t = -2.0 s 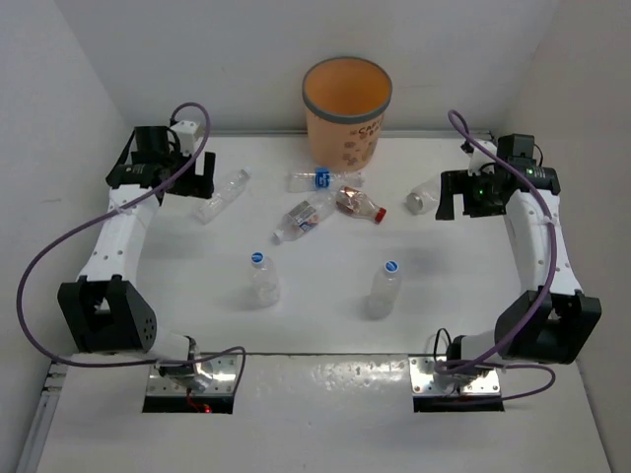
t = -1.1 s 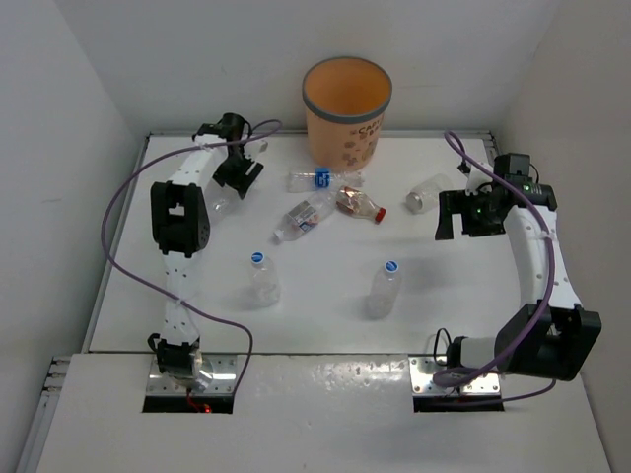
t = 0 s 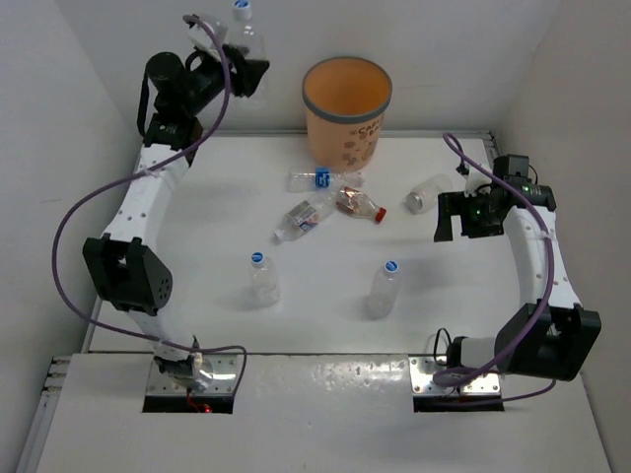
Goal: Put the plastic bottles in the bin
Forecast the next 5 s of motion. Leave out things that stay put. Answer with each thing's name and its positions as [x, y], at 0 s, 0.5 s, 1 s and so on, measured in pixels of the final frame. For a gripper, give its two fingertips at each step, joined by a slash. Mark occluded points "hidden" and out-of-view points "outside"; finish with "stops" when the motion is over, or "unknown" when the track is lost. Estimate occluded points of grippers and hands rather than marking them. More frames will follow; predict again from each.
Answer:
clear bottle with blue cap: [247, 51] [314, 59] [335, 61] [349, 95] [357, 115] [350, 126] stops
clear bottle with blue cap: [384, 290] [384, 290] [384, 290] [384, 290] [384, 290] [384, 290] [384, 290] [379, 250] [370, 177] [371, 52] [365, 80]
robot's left gripper: [250, 52]/[269, 63] [325, 43]/[341, 55] [335, 48]/[352, 58] [323, 54]/[354, 67] [319, 43]/[349, 58] [263, 94]/[290, 111] [240, 130]/[267, 144] [239, 140]/[266, 152] [225, 158]/[251, 166] [189, 171]/[214, 178] [193, 204]/[209, 234]
robot's right gripper: [436, 239]/[469, 235] [439, 239]/[472, 236] [438, 242]/[471, 240] [438, 243]/[472, 240] [433, 245]/[467, 231] [407, 276]/[428, 250] [386, 290]/[402, 260] [381, 287]/[392, 263] [370, 239]/[378, 224] [374, 52]/[391, 41] [361, 90]/[376, 85]

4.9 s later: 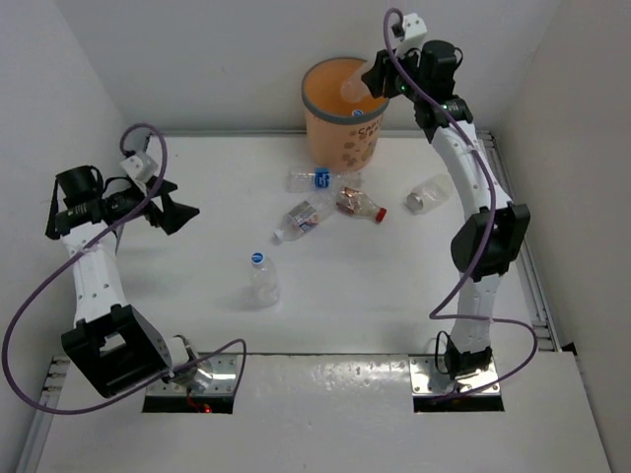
clear bottle with blue cap: [263, 280] [263, 280] [263, 280] [267, 277] [270, 273] [291, 161] [330, 105] [346, 97] [347, 111] stops
robot's left gripper: [179, 187]/[200, 210] [219, 244]/[224, 280] [247, 251]/[245, 286] [262, 247]/[260, 281] [272, 256]/[269, 277] [287, 137]/[291, 158] [328, 38]/[343, 53] [323, 65]/[349, 82] [275, 38]/[306, 52] [166, 75]/[196, 80] [156, 104]/[182, 105]
robot's right gripper: [364, 75]/[379, 70] [348, 94]/[378, 86] [369, 101]/[403, 92] [378, 134]/[411, 127] [380, 139]/[412, 132] [399, 155]/[430, 151] [408, 183]/[439, 181] [408, 189]/[440, 184] [345, 207]/[362, 175] [307, 226]/[298, 192] [309, 229]/[293, 202]

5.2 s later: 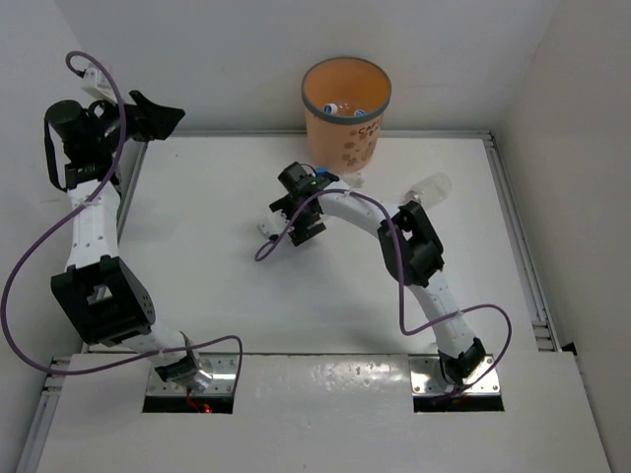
white-capped bottle with printed label: [305, 217] [322, 172] [381, 33] [374, 50] [367, 82] [361, 115] stops
robot's left gripper: [157, 109]/[181, 110] [163, 120]/[187, 121] [186, 124]/[209, 128] [185, 132]/[209, 136] [197, 151]/[222, 157] [252, 140]/[267, 159] [299, 148]/[310, 170] [307, 167]/[315, 189] [303, 189]/[310, 209] stops
robot's right gripper: [309, 230]/[295, 209] [289, 207]/[284, 188] [375, 19]/[400, 7] [366, 50]/[386, 48] [365, 45]/[397, 42] [418, 51]/[452, 50] [446, 141]/[477, 143] [443, 152]/[472, 153] [442, 154]/[471, 154] stops

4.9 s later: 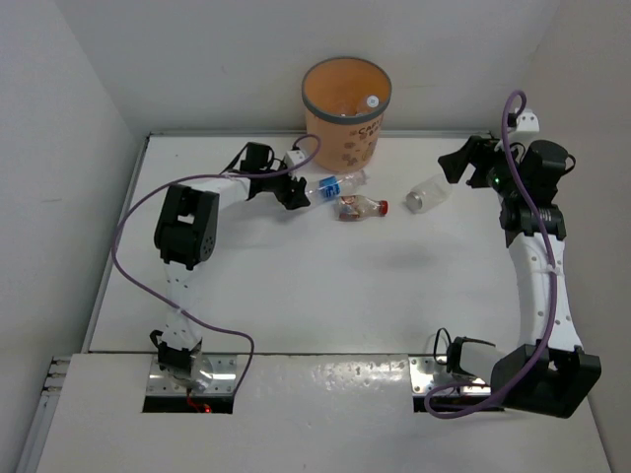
clear bottle with blue label: [332, 187] [326, 155] [319, 76] [324, 64] [329, 67] [339, 90] [345, 103] stops
robot's left gripper: [301, 189]/[310, 204] [291, 178]/[299, 193] [275, 85]/[292, 98] [291, 95]/[307, 99] [296, 90]/[312, 92] [295, 90]/[317, 93] [261, 86]/[286, 92] [249, 142]/[271, 151] [240, 146]/[262, 155] [229, 151]/[250, 158] [221, 152]/[242, 157]
robot's right gripper: [441, 158]/[470, 157] [439, 166]/[467, 166] [438, 169]/[465, 169] [440, 170]/[468, 169] [439, 173]/[467, 172] [438, 174]/[466, 173] [415, 187]/[441, 178] [359, 224]/[362, 191] [358, 221]/[339, 195] [365, 234]/[341, 216] [355, 231]/[341, 220]

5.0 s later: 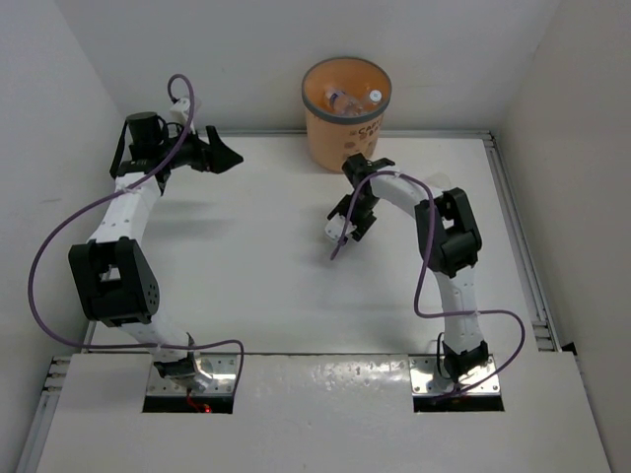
small bottle with red cap: [359, 211] hidden [378, 35] [363, 77] [357, 89] stops
clear jar with silver lid: [428, 193] [428, 193] [428, 193] [428, 193] [428, 193] [428, 193] [428, 193] [428, 193] [427, 194] [424, 194] [411, 97]
robot's left gripper: [221, 152]/[242, 157] [223, 153]/[243, 157] [229, 150]/[248, 153] [231, 154]/[249, 155] [245, 155]/[265, 163] [270, 159]/[291, 173] [270, 168]/[293, 180] [272, 175]/[294, 185] [271, 181]/[293, 190] [262, 185]/[284, 192] [263, 182]/[285, 190]
robot's right gripper: [356, 231]/[341, 220] [323, 174]/[324, 151] [350, 35]/[375, 24] [365, 17]/[398, 14] [387, 39]/[425, 33] [449, 81]/[486, 85] [439, 136]/[462, 159] [436, 164]/[458, 187] [428, 181]/[451, 201] [420, 186]/[439, 198] [408, 84]/[428, 96]

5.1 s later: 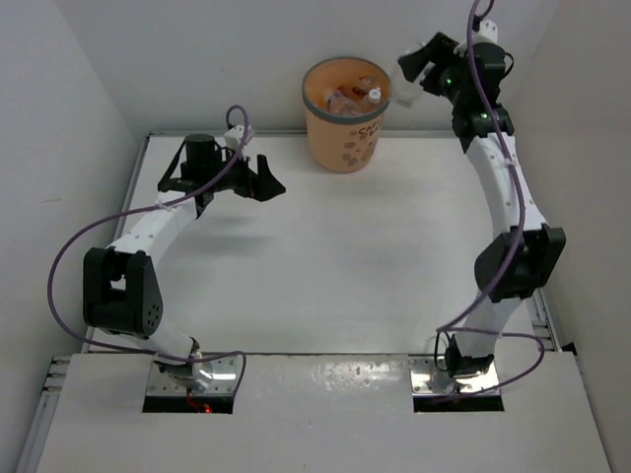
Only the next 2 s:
clear jar with silver lid: [409, 78] [378, 31] [367, 56] [368, 25] [352, 61]
robot's left gripper: [263, 180]/[284, 188] [262, 182]/[283, 191] [259, 183]/[281, 192] [254, 182]/[276, 190] [250, 182]/[271, 190]
robot's right gripper: [402, 61]/[423, 70] [363, 19]/[394, 17] [349, 53]/[379, 49] [345, 4]/[381, 2] [347, 53]/[382, 51]

